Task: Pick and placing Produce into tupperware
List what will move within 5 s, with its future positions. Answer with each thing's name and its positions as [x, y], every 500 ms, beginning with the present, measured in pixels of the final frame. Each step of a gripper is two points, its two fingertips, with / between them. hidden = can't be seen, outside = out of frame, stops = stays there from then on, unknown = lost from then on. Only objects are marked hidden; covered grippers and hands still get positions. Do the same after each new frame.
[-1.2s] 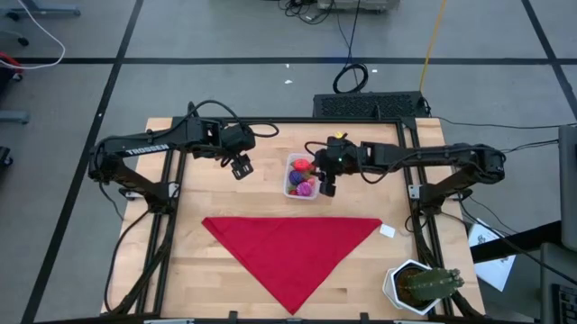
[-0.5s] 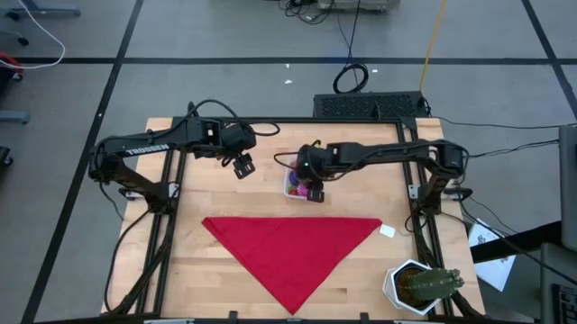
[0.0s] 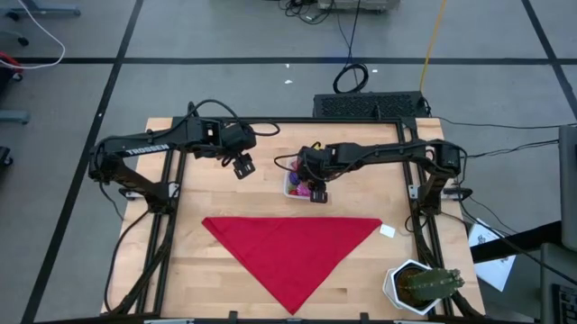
robot's left gripper: [240, 140]/[248, 155] [240, 140]/[248, 155] [240, 140]/[248, 155] [240, 140]/[248, 155] [240, 140]/[248, 155] [240, 140]/[248, 155] [240, 140]/[248, 155] [240, 140]/[248, 155] [246, 132]/[252, 148] [193, 143]/[191, 161] [205, 182]/[197, 199]
robot's right gripper: [309, 186]/[309, 178] [309, 186]/[309, 178] [309, 186]/[309, 177] [308, 183]/[308, 175] [308, 183]/[308, 175] [308, 183]/[308, 175] [306, 185]/[306, 172] [305, 185]/[305, 171] [310, 168]/[311, 151] [364, 163]/[364, 145] [376, 204]/[369, 188]

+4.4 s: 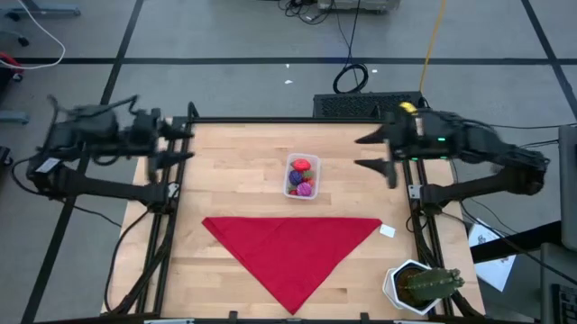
robot's left gripper: [200, 134]/[201, 151] [199, 173]/[193, 189] [206, 189]/[197, 205] [222, 205]/[213, 219] [226, 195]/[221, 211] [228, 187]/[225, 203] stops
robot's right gripper: [352, 161]/[352, 142] [378, 197]/[372, 181] [396, 209]/[386, 194] [376, 217]/[368, 202] [371, 210]/[364, 196] [367, 208]/[361, 193] [362, 205]/[358, 191] stops

